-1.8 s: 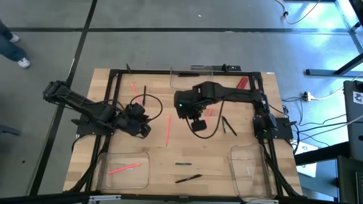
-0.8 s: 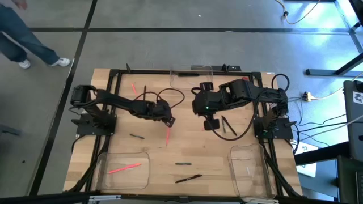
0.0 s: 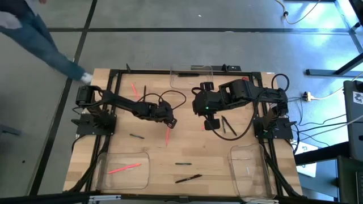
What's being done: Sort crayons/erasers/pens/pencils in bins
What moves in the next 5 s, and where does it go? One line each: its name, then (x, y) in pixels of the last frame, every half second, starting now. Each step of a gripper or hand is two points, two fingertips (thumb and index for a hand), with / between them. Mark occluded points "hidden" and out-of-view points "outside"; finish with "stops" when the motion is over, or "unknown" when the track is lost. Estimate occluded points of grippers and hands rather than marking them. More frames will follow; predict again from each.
pink pen: (168, 130) (166, 129) (161, 127) (158, 125) (158, 125) (157, 124) (155, 123) (147, 128) (136, 145) (129, 154) (122, 164)
hand on the left: (41, 3)/(45, 3) (71, 11)/(72, 14) (99, 19)/(96, 23) outside outside outside outside outside (190, 28)/(188, 32) outside outside
hand on the right: outside outside outside outside outside outside outside outside (243, 40)/(245, 44) (239, 36)/(242, 40) (236, 33)/(239, 37)
robot's left gripper: (169, 116)/(171, 117) (170, 116)/(172, 117) (168, 116)/(171, 118) (168, 116)/(170, 118) (168, 118)/(169, 118) (168, 119)/(168, 119) (169, 118)/(169, 119) (162, 120)/(162, 120) (151, 142)/(151, 143) (147, 157)/(147, 158) (140, 168)/(140, 168)

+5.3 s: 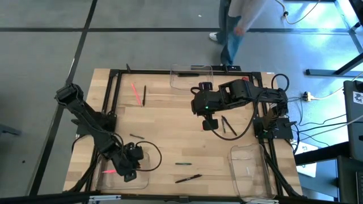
pink pen: (119, 169) (120, 168) (122, 165) (124, 163) stops
hand on the right: (234, 31)/(238, 35) (236, 17)/(239, 20) (225, 19)/(228, 21) (211, 23)/(214, 26) (197, 28)/(200, 31) (187, 15)/(190, 18) (179, 5)/(181, 8) outside outside (216, 19)/(220, 22) (229, 22)/(233, 25)
robot's left gripper: (140, 167)/(140, 167) (141, 165)/(141, 165) (141, 162)/(141, 163) (139, 160)/(139, 160) (139, 159)/(140, 162) (139, 161)/(140, 165) (141, 151)/(141, 155) (133, 133)/(134, 137) stops
robot's right gripper: (197, 109)/(197, 109) (197, 117)/(197, 117) (198, 127)/(198, 127) (198, 127)/(198, 127) (197, 127)/(197, 127) (197, 127)/(197, 126) (203, 126)/(203, 126) (200, 134)/(200, 134) (193, 138)/(193, 138) (186, 152)/(186, 152) (187, 156)/(187, 150)

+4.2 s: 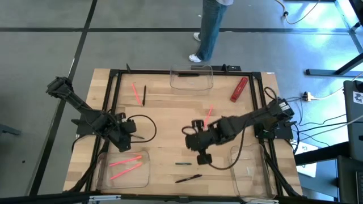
dark green crayon: (183, 164) (183, 164) (183, 164) (183, 164) (183, 164) (184, 163) (184, 163) (184, 161) (184, 160) (184, 158) (184, 154)
hand on the right: outside (219, 20)/(223, 22) (236, 24)/(240, 27) (252, 30)/(256, 33) outside outside outside outside outside outside outside
robot's left gripper: (132, 132)/(133, 135) (132, 131)/(133, 135) (132, 132)/(133, 135) (138, 136)/(137, 140) (142, 137)/(141, 142) stops
robot's right gripper: (191, 146)/(191, 145) (187, 153)/(187, 151) (185, 161)/(184, 155) (188, 162)/(188, 156) (185, 166)/(184, 161) (185, 166)/(184, 160) (188, 163)/(187, 158) (189, 160)/(189, 155) (190, 158)/(190, 158) (189, 158)/(189, 158) (188, 156)/(188, 156)

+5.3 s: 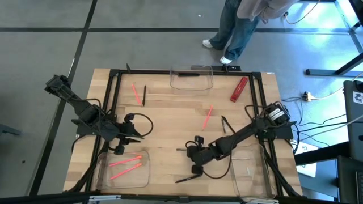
robot's right gripper: (187, 156)/(187, 155) (185, 152)/(186, 148) (186, 151)/(187, 144) (189, 149)/(189, 144) (189, 150)/(190, 144) (191, 150)/(192, 144) (187, 148)/(188, 142) (185, 151)/(186, 145) (186, 149)/(186, 147) stops

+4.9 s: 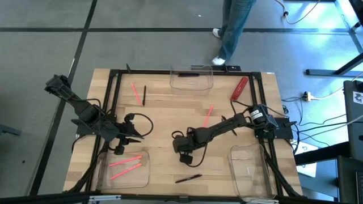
hand on the left: outside outside outside outside outside outside (188, 5)/(184, 7) (197, 10)/(193, 13) (198, 13)/(195, 16) outside outside
robot's left gripper: (142, 137)/(141, 142) (142, 137)/(141, 142) (143, 138)/(142, 142) (149, 143)/(147, 147) (153, 146)/(152, 151) (153, 146)/(152, 151) (152, 151)/(149, 155) (152, 151)/(149, 155) (152, 151)/(149, 155) (154, 140)/(152, 145) (142, 129)/(141, 133)
robot's right gripper: (186, 147)/(186, 147) (185, 147)/(185, 146) (194, 144)/(194, 143) (216, 149)/(217, 148) (239, 160)/(240, 159) (247, 171)/(249, 170) (242, 168)/(243, 168) (240, 169)/(242, 168) (239, 169)/(243, 167) (240, 165)/(246, 163) (231, 157)/(236, 154)

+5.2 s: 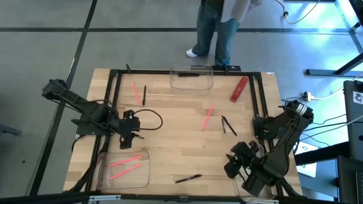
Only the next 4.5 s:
dark green crayon: (137, 136) (137, 136) (137, 136) (137, 136) (137, 136) hidden (138, 131) (138, 130) (141, 131) (150, 132)
robot's left gripper: (139, 132)/(139, 136) (138, 133)/(138, 136) (136, 134)/(136, 138) (135, 135)/(135, 138) (135, 135)/(135, 138) (134, 133)/(135, 137) (136, 128)/(136, 132) (136, 130)/(136, 131) (138, 132)/(138, 132) (148, 133)/(148, 133)

